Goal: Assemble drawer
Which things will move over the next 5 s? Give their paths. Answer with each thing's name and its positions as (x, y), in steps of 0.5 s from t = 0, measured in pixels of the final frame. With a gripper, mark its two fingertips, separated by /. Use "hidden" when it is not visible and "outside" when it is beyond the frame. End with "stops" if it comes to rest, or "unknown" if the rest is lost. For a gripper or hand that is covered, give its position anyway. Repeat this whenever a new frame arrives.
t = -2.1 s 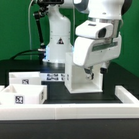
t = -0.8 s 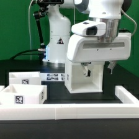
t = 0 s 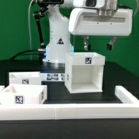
white drawer housing: (84, 72) (84, 72) (84, 72) (84, 72) (84, 73) (83, 73) (83, 74) (86, 79) (88, 80) (89, 81) (91, 82)
gripper: (90, 50)/(108, 50) (89, 51)/(107, 50) (88, 57)/(105, 56) (91, 59)/(105, 58) (97, 59)/(98, 59) (97, 59)/(98, 59) (97, 60)/(98, 60) (102, 64)/(103, 64) (108, 66)/(109, 66) (108, 67)/(109, 67) (110, 67)/(111, 67)

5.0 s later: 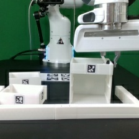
white drawer housing: (91, 82) (94, 81) (96, 80) (100, 81) (105, 82) (109, 84) stops
gripper: (110, 67)/(111, 67) (108, 68)/(109, 68) (111, 67)/(112, 68) (111, 68)/(112, 68) (116, 72)/(117, 72) (117, 74)/(118, 74) (115, 73)/(121, 75) (106, 59)/(126, 59) (104, 56)/(126, 55) (91, 57)/(118, 54) (73, 57)/(99, 53)

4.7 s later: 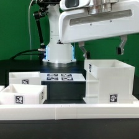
white drawer with knob: (22, 97) (22, 97) (22, 97) (22, 97) (22, 97) (22, 97) (22, 97) (22, 97) (22, 97) (22, 97) (26, 94)
gripper: (91, 58)/(117, 54) (60, 58)/(85, 54) (39, 67)/(64, 64) (38, 69)/(64, 66) (32, 80)/(56, 79) (30, 83)/(54, 81) (26, 94)/(49, 94) (28, 99)/(51, 99) (37, 99)/(44, 99) (40, 99)/(41, 99) (44, 94)/(45, 94)

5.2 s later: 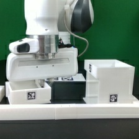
white drawer with knob: (28, 93) (32, 93) (41, 93) (48, 94) (51, 95) (59, 96) (55, 96) (62, 96) (70, 97) (73, 97) (76, 97)
gripper: (43, 93)/(44, 93) (45, 93)/(46, 93) (47, 91)/(47, 91) (48, 92)/(48, 91) (48, 93)/(48, 93) (59, 93)/(59, 92) (50, 94)/(50, 94) (57, 94)/(57, 94) (59, 95)/(59, 94) (63, 95)/(63, 95) (66, 96)/(66, 96)

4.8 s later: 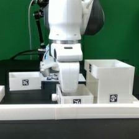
white drawer housing: (109, 83) (110, 83) (112, 84) (113, 84) stops
white drawer with knob: (74, 97) (79, 97) (81, 98) (83, 98) (84, 98) stops
gripper: (64, 96)/(63, 95) (68, 96)/(68, 96) (71, 97)/(71, 96) (75, 97)/(75, 96) (76, 97)/(75, 95) (78, 94)/(75, 88) (68, 83)/(66, 76) (61, 86)/(59, 78) (50, 96)/(48, 88) (60, 102)/(57, 92) (60, 102)/(59, 92)

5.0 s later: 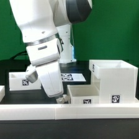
white drawer with knob: (84, 98) (88, 98) (91, 98) (98, 98) (106, 98) (108, 97) stops
gripper: (60, 102)/(59, 92) (69, 103)/(67, 92) (75, 103)/(72, 93) (79, 103)/(75, 94) (89, 102)/(82, 94) (86, 102)/(80, 93) (66, 103)/(64, 92) (52, 90)/(54, 82) (48, 89)/(54, 80) (41, 86)/(55, 78) (30, 75)/(48, 70)

